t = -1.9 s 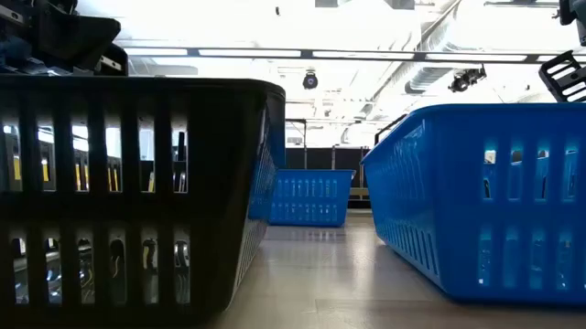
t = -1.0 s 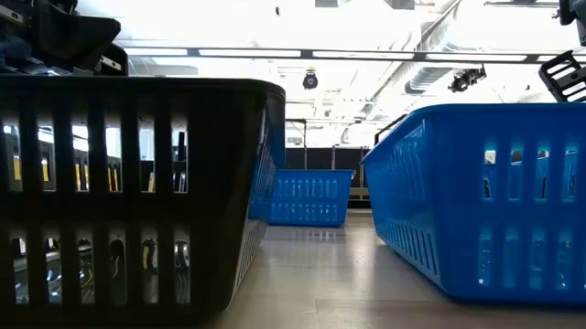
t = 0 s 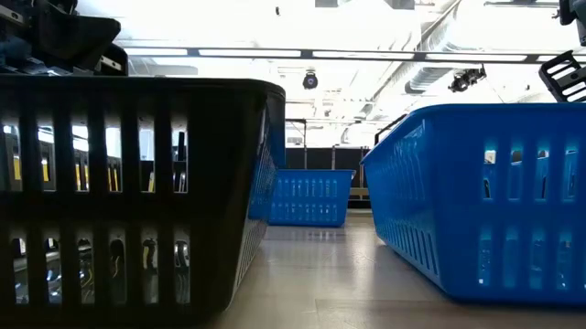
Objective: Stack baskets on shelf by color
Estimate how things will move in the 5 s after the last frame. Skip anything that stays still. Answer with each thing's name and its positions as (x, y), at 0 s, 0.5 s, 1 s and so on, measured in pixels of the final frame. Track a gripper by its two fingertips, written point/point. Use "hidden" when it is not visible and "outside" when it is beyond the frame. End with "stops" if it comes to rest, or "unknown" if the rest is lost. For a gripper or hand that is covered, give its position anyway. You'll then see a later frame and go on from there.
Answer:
robot's left gripper: (121, 31)/(121, 31) (121, 31)/(121, 31) (121, 31)/(121, 31) (121, 31)/(121, 31) (121, 29)/(121, 29) (136, 29)/(136, 29) (146, 38)/(146, 37) stops
robot's right gripper: outside outside outside (536, 55)/(536, 55) (520, 59)/(520, 60) (494, 70)/(494, 70) (485, 73)/(485, 74) (471, 58)/(471, 58) outside/(472, 14) (470, 19)/(468, 35) (470, 30)/(469, 46)

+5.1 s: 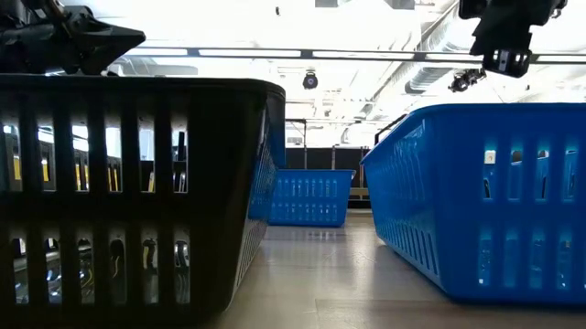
black slotted basket: hidden hidden hidden hidden hidden (418, 110) (377, 87) (344, 75) (350, 103) (355, 150) (353, 167)
robot's left gripper: (146, 39)/(146, 39) (146, 40)/(146, 40) (146, 40)/(146, 40) (146, 40)/(146, 40) (146, 40)/(146, 40) (145, 39)/(145, 39) (152, 49)/(148, 38) (150, 22)/(145, 11) (154, 26)/(151, 17) (147, 57)/(145, 49) (133, 84)/(130, 76)
robot's right gripper: (473, 41)/(472, 55) (506, 90)/(500, 101) (540, 142)/(529, 148) (550, 194)/(538, 194) (536, 188)/(535, 188) (442, 101)/(442, 101) (356, 50)/(356, 50) (334, 59)/(334, 59) (345, 100)/(345, 100) (352, 148)/(352, 148) (355, 166)/(355, 166)

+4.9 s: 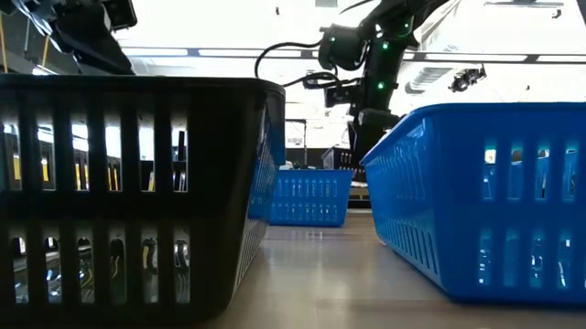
yellow basket: (96, 187) (96, 187) (96, 187) (96, 187) (96, 187) (117, 157) hidden hidden hidden hidden hidden
robot's left gripper: (135, 81)/(133, 73) (119, 102)/(114, 94) (88, 130)/(80, 123) (59, 161)/(48, 157) (59, 187)/(54, 187) (93, 152)/(92, 152) (167, 98)/(167, 98) (208, 99)/(208, 99) (217, 130)/(217, 130) (216, 152)/(216, 152) (218, 154)/(217, 156)
robot's right gripper: (355, 165)/(355, 165) (356, 166)/(356, 165) (353, 153)/(353, 152) (335, 114)/(337, 114) (330, 99)/(332, 101) (328, 90)/(331, 93) (328, 78)/(333, 82) (327, 74)/(333, 78) stops

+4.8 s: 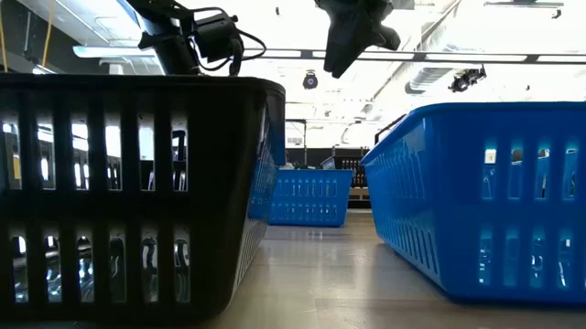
blue slotted basket: (307, 197) (307, 197) (307, 197) (307, 197) (307, 197) (307, 197) (307, 197) (304, 189) (296, 167) (295, 144) (300, 130)
robot's left gripper: (218, 155)/(218, 156) (220, 147)/(218, 152) (218, 111)/(217, 112) (196, 73)/(194, 70) (192, 65)/(189, 61) stops
robot's right gripper: (327, 73)/(333, 78) (332, 66)/(338, 73) (335, 60)/(337, 68) (317, 115)/(318, 120) (317, 164)/(318, 165) (314, 163)/(316, 164) (316, 184)/(318, 184) (318, 186)/(318, 186) (305, 153)/(305, 153) (301, 109)/(301, 109) (311, 114)/(311, 114)

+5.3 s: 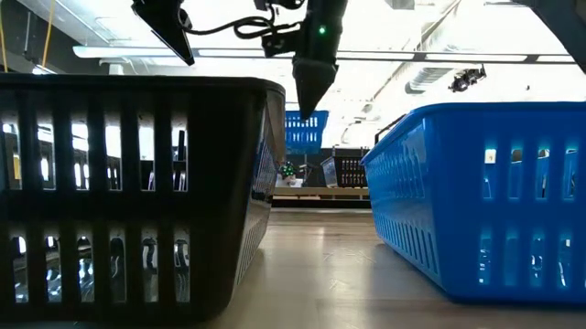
blue slotted basket: (299, 133) (298, 149) (298, 156) (298, 159) (298, 167) stops
robot's left gripper: (192, 65)/(189, 61) (192, 65)/(190, 62) (192, 65)/(190, 62) (192, 65)/(190, 62) (192, 65)/(190, 62) (182, 70)/(179, 67) (162, 89)/(158, 88) (152, 104)/(147, 102) stops
robot's right gripper: (304, 120)/(304, 120) (304, 133)/(304, 133) (304, 136)/(304, 136) (305, 137)/(305, 137) (304, 137)/(305, 137) (303, 101)/(305, 102) (312, 51)/(313, 53) (357, 62)/(359, 63) (388, 72)/(390, 72) (430, 97)/(433, 97) (453, 127)/(458, 127)

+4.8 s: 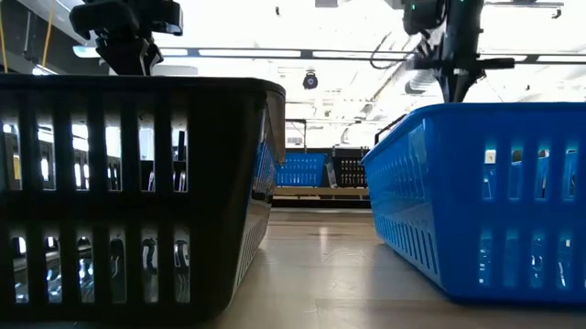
blue slotted basket: hidden hidden hidden hidden hidden hidden hidden hidden (389, 49) (357, 37) (328, 6)
robot's left gripper: (152, 103)/(149, 102) (153, 103)/(149, 102) (153, 103)/(149, 102) (153, 103)/(149, 102) (153, 103)/(149, 102) (153, 103)/(149, 102) (153, 103)/(149, 102) (153, 103)/(150, 102) (155, 102)/(152, 103) (157, 102)/(154, 102) (170, 95)/(168, 94)
robot's right gripper: (449, 112)/(454, 112) (467, 142)/(477, 142) (482, 166)/(494, 165) (484, 178)/(496, 177) (489, 197)/(501, 197) (491, 194)/(491, 194) (486, 151)/(486, 151) (462, 85)/(462, 85) (415, 52)/(415, 52) (387, 45)/(387, 45) (355, 21)/(355, 21)

